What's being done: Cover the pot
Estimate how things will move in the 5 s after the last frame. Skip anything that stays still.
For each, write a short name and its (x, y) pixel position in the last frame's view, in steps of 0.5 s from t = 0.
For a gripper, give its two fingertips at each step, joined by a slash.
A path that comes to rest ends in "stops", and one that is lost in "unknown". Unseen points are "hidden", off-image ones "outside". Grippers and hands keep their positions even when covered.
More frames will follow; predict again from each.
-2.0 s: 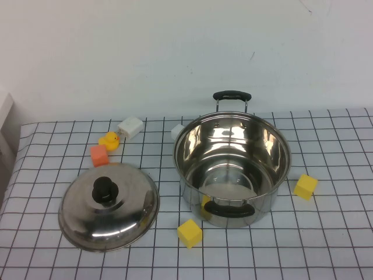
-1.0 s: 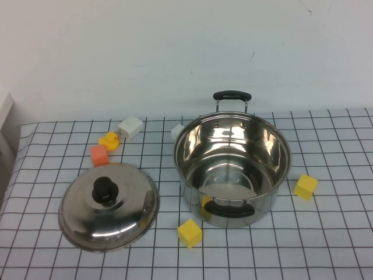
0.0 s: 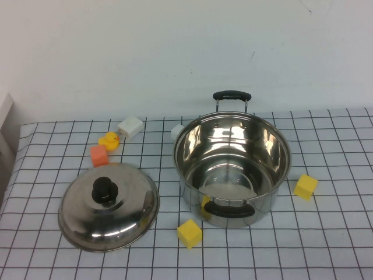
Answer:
steel lid with black knob: (109, 206) (109, 206) (109, 206) (109, 206) (109, 206) (109, 203) (108, 187) (139, 172) (192, 158) (233, 147) (230, 150)
robot's left gripper: outside outside (48, 120)/(52, 120) (75, 149)/(104, 152) (94, 165)/(119, 168) (99, 174)/(121, 177) (100, 171)/(114, 172) (85, 86)/(102, 87) (199, 79)/(214, 85) (243, 113)/(256, 121) (238, 120)/(251, 128)

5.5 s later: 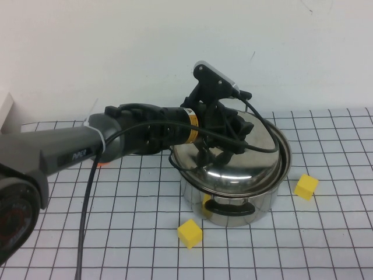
steel lid with black knob: (226, 152) (228, 151) (231, 150) (233, 149) stops
robot's left gripper: (242, 114)/(255, 123) (247, 112)/(260, 121) (240, 112)/(253, 120) (244, 113)/(257, 121) (240, 116)/(261, 128) (210, 49)/(234, 59) outside (50, 141)/(50, 141) (70, 223)/(70, 223) (81, 247)/(81, 247) (16, 258)/(16, 258)

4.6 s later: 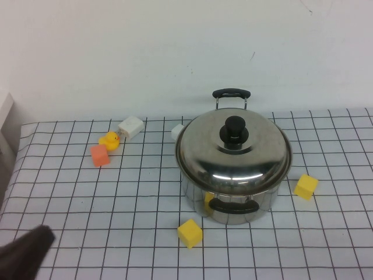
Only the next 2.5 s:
robot's left gripper: (58, 233)/(58, 233) (11, 263)/(11, 263) outside outside stops

